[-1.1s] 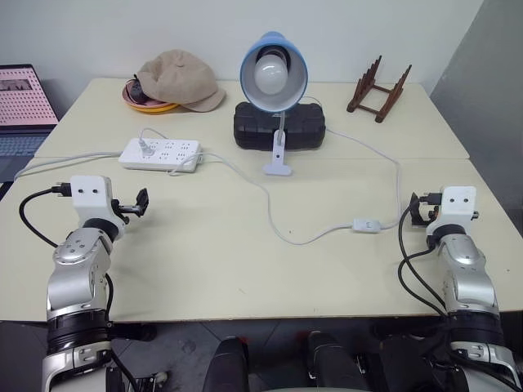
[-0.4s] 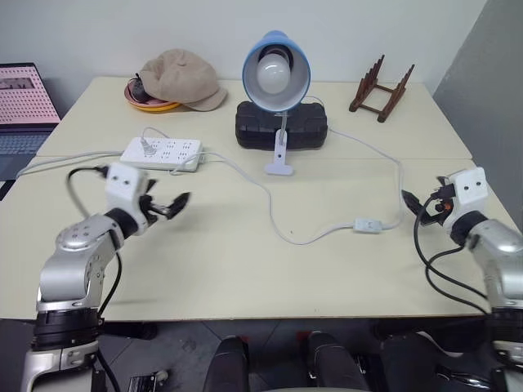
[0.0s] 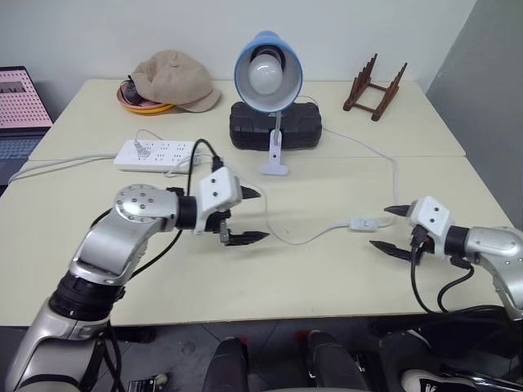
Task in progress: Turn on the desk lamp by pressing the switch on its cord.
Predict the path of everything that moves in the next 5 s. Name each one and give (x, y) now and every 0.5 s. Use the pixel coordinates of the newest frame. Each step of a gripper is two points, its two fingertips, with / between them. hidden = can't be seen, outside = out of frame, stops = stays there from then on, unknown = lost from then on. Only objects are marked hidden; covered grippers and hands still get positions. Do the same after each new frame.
white inline cord switch: (365, 225) (365, 225) (363, 222) (341, 198) (311, 178) (298, 178) (292, 184) (287, 190) stops
left gripper: (270, 234)/(261, 195) (281, 241)/(275, 200) (288, 238)/(280, 197) (287, 214)/(272, 188) (291, 202)/(270, 192) (296, 201)/(276, 197) (297, 197)/(280, 194) (297, 192)/(284, 191) stops
right gripper: (369, 241)/(383, 209) (363, 240)/(373, 207) (364, 229)/(369, 215) (342, 208)/(349, 195) (311, 189)/(321, 177) (299, 190)/(308, 176) (296, 195)/(301, 181) (292, 201)/(295, 185) stops

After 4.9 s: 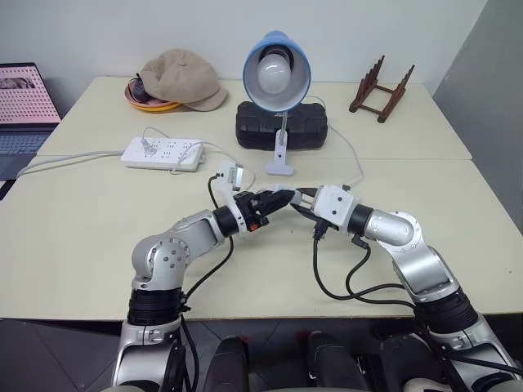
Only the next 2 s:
white inline cord switch: (288, 194) (288, 194) (290, 194) (287, 216) (286, 222)
left gripper: (295, 192)/(281, 191) (293, 191)/(285, 191) (289, 204)/(280, 202) (234, 232)/(212, 203) (228, 221)/(210, 188)
right gripper: (290, 203)/(295, 189) (290, 204)/(295, 189) (292, 204)/(297, 189) (288, 224)/(291, 210) (309, 235)/(309, 206)

